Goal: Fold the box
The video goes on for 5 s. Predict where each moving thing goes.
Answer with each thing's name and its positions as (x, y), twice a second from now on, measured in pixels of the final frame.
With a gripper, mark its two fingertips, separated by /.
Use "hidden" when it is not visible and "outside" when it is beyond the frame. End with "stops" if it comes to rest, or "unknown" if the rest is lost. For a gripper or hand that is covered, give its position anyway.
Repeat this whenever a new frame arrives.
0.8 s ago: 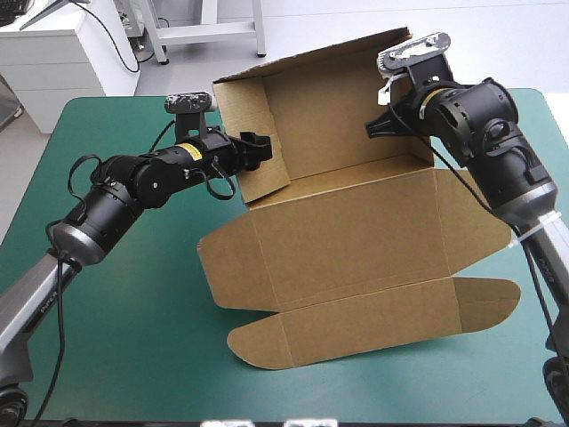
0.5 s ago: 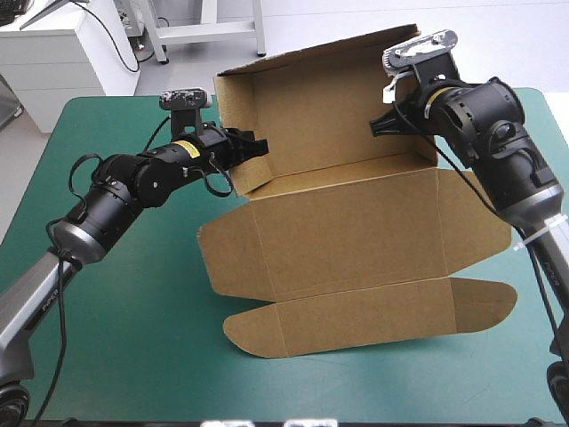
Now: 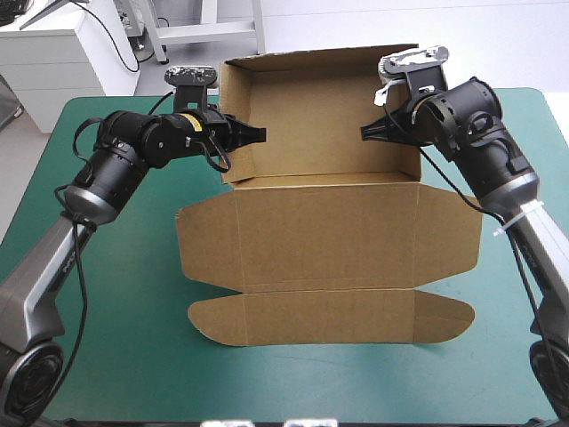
brown cardboard box: (326, 205) (317, 288) (319, 291) (319, 291) (319, 291) (319, 291) (319, 291) (318, 292) (362, 274) (447, 239) (488, 228)
left gripper: (229, 130)/(235, 130) (242, 197)/(249, 197) (237, 211)/(251, 214) (227, 194)/(257, 201) (213, 158)/(246, 165) (163, 139)/(201, 149) (143, 195)/(175, 217) (135, 279)/(157, 319) (129, 321)/(146, 372) (127, 324)/(143, 378) (125, 326)/(141, 381)
right gripper: (403, 127)/(409, 127) (390, 207)/(396, 207) (382, 214)/(396, 212) (377, 209)/(409, 205) (379, 191)/(419, 189) (384, 193)/(424, 191) (383, 199)/(413, 198) (380, 208)/(395, 207) (429, 198)/(434, 198) (525, 170)/(526, 171) (567, 168)/(567, 169)

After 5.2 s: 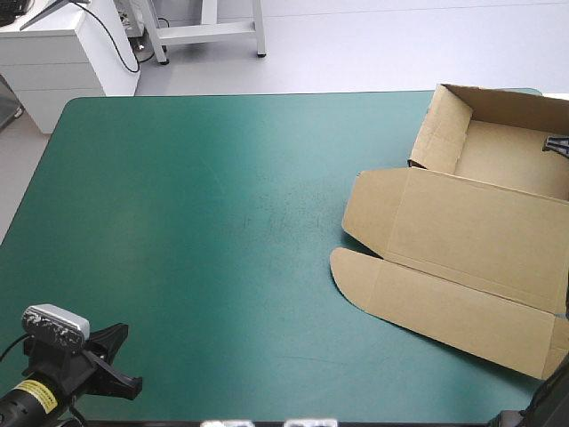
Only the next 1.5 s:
left gripper: (125, 326)/(141, 381) (121, 327)/(140, 380) (129, 330)/(141, 392) (136, 333)/(142, 403)
right gripper: (567, 175)/(567, 177) (557, 167)/(567, 174) (507, 269)/(528, 234) (463, 360)/(492, 287)

